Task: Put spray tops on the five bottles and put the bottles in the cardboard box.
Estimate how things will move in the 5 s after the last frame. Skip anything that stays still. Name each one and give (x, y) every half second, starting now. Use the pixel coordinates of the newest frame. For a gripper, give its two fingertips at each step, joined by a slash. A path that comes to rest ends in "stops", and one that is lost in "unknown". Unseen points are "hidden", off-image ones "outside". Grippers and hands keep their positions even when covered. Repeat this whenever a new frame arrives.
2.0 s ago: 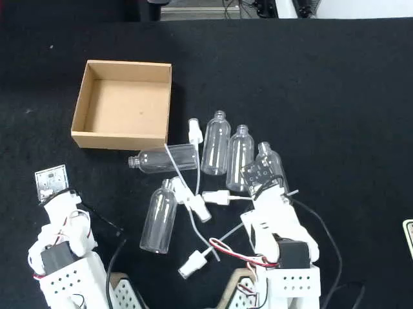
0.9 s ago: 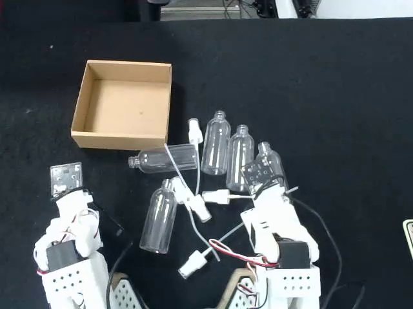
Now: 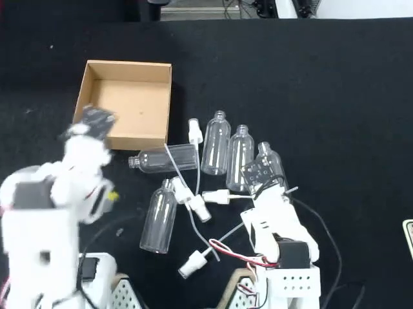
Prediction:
clear plastic bottle: (159, 218) (157, 216) (155, 215) (150, 214) (136, 217) (125, 212) (120, 208) stops
white spray top with tube: (190, 192) (190, 192) (190, 192) (190, 192) (190, 192) (190, 192) (190, 192) (190, 192) hidden (324, 182) (340, 186)
white spray top with tube: (240, 197) (240, 197) (240, 197) (240, 197) (240, 194) (240, 194) (241, 194) (246, 190) stops
left gripper: (87, 191)/(118, 196) (107, 196)/(138, 204) (126, 201)/(158, 211) (140, 205)/(171, 217) (128, 206)/(154, 217) (117, 204)/(148, 211) (108, 201)/(139, 205) stops
right gripper: (253, 206)/(261, 203) (253, 206)/(261, 203) (253, 206)/(261, 203) (253, 206)/(261, 203) (254, 205)/(261, 203) (219, 204)/(229, 198) (195, 209)/(212, 199) (197, 208)/(210, 200) (224, 191)/(236, 186) (305, 196)/(317, 196) (339, 204)/(352, 200)

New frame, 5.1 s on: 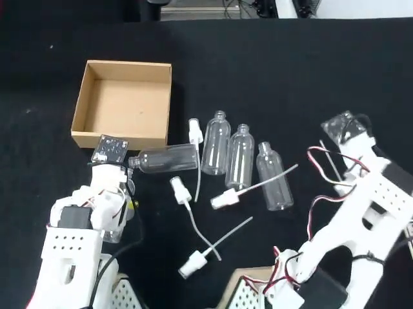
white spray top with tube: (344, 187) (333, 187) (322, 186) (325, 186) (323, 184) (325, 192) (326, 199) (327, 201) (330, 201) (340, 203) (344, 205)
right gripper: (344, 206)/(357, 201) (331, 207)/(347, 201) (319, 208)/(337, 201) (319, 200)/(339, 194) (323, 207)/(343, 202) (324, 204)/(346, 203) (326, 205)/(345, 202) (331, 218)/(331, 199) (327, 220)/(324, 202) (326, 215)/(323, 201) (324, 211)/(326, 198)

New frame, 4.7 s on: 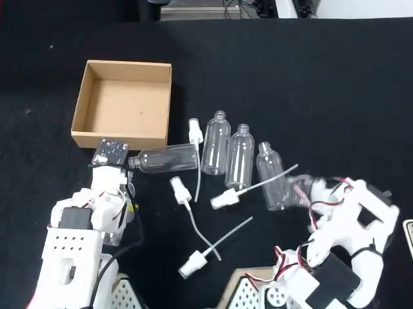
clear plastic bottle: (120, 210) (120, 210) (120, 210) (120, 209) (121, 199) (128, 173) (140, 156) (158, 159) (163, 158) (155, 150) (147, 142)
white spray top with tube: (343, 203) (344, 206) (344, 209) (348, 204) (324, 169) (255, 114) (220, 78) (189, 63) (169, 63) (161, 65) (152, 68)
left gripper: (108, 203)/(138, 207) (108, 203)/(138, 207) (108, 203)/(138, 207) (108, 202)/(138, 206) (109, 192)/(140, 196) (117, 164)/(148, 171) (130, 142)/(163, 152) (151, 142)/(183, 157) (158, 139)/(189, 156) (148, 130)/(181, 145) (139, 121)/(173, 135)
right gripper: (325, 212)/(324, 199) (323, 210)/(328, 198) (321, 210)/(329, 198) (325, 200)/(334, 189) (303, 156)/(317, 147) (235, 97)/(257, 92) (199, 59)/(225, 54) (167, 40)/(194, 34) (148, 38)/(175, 30) (139, 40)/(166, 31) (130, 42)/(157, 33)

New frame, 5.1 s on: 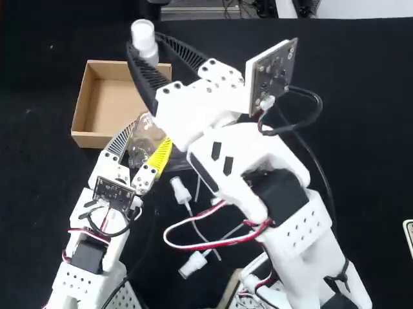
clear plastic bottle: (146, 141) (146, 141) (146, 141) (146, 141) (146, 141) (146, 140) (144, 139) (146, 139) (162, 146) (175, 151) (173, 140)
white spray top with tube: (150, 68) (156, 67) (157, 72) (153, 85) (152, 103) (151, 120) (141, 119) (135, 116) (154, 123) (169, 126) (169, 117)
left gripper: (137, 120)/(172, 133) (137, 120)/(172, 133) (137, 120)/(172, 133) (136, 120)/(172, 133) (136, 120)/(171, 131) (135, 120)/(171, 130) (131, 119)/(166, 124) (131, 121)/(165, 120) (147, 131)/(181, 130) (160, 137)/(195, 137) (161, 125)/(194, 128)
right gripper: (128, 42)/(156, 33) (136, 42)/(164, 32) (139, 47)/(166, 38) (142, 60)/(166, 50) (158, 67)/(177, 58) (174, 74)/(187, 67) (227, 119)/(243, 116) (278, 164)/(298, 164) (280, 167)/(299, 169) (281, 170)/(299, 172) (281, 170)/(299, 172)

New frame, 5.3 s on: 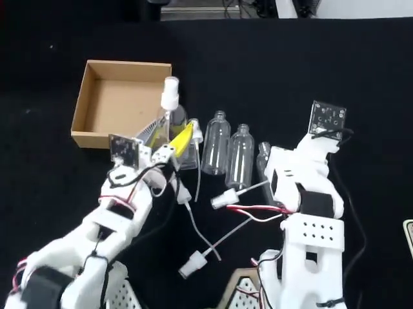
clear plastic bottle: (172, 134) (171, 127) (171, 121) (170, 114) (148, 112) (125, 109) (103, 107) (110, 126) (102, 128) (81, 100) (82, 99)
white spray top with tube: (168, 112) (167, 105) (165, 99) (164, 92) (142, 89) (120, 87) (99, 84) (107, 105) (97, 107) (74, 76) (77, 75)
clear plastic bottle: (165, 159) (165, 159) (165, 159) (165, 159) (165, 159) (165, 159) (165, 159) (165, 166) (166, 173) stops
open cardboard box: (124, 105) (124, 105) (124, 105) (124, 105) (124, 105) (124, 105) (124, 105) (123, 113) (120, 124) stops
left gripper: (162, 118)/(193, 122) (161, 110)/(192, 114) (159, 103)/(190, 105) (158, 95)/(189, 97) (135, 94)/(166, 93) (112, 92)/(143, 89) (89, 91)/(119, 86) (98, 113)/(127, 108) (89, 114)/(118, 108) (66, 85)/(96, 77) (69, 84)/(98, 76)

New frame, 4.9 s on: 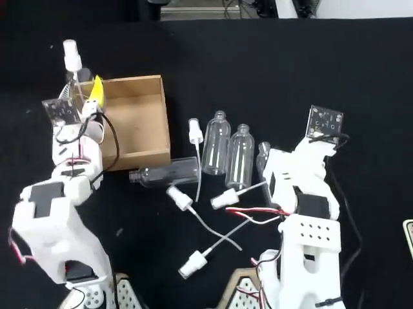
clear plastic bottle: (82, 98) (85, 103) (83, 102) (85, 100) (89, 101) (90, 108) (88, 108) stops
white spray top with tube: (76, 74) (79, 81) (78, 80) (80, 78) (87, 78) (92, 84) (87, 84) stops
left gripper: (68, 83)/(97, 75) (70, 86)/(99, 78) (70, 85)/(98, 78) (71, 84)/(101, 77) (73, 83)/(108, 78) (73, 84)/(110, 79) (73, 84)/(99, 78) (72, 86)/(97, 81) (75, 95)/(114, 94) (76, 94)/(115, 94) (76, 92)/(111, 92)

